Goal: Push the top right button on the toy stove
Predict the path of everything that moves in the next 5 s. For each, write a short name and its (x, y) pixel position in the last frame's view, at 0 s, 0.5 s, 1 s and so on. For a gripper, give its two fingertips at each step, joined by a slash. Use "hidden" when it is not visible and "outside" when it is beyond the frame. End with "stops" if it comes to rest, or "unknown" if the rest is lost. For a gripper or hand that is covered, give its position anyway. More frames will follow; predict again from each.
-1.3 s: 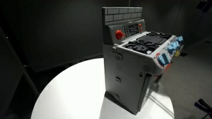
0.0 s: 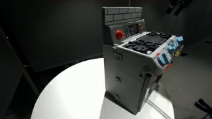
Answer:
black robot gripper: (167, 13)/(175, 15) (152, 18)/(161, 20) (144, 22)/(153, 23) (141, 24)/(152, 25) (141, 25)/(152, 26) (142, 25)/(153, 26) (142, 26)/(153, 27) (141, 26)/(153, 27) (141, 25)/(151, 28) (145, 26)/(155, 28) (149, 26)/(160, 27)

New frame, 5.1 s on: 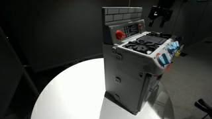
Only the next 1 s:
black robot gripper: (150, 26)/(161, 27) (166, 26)/(177, 25) (181, 23)/(190, 22)

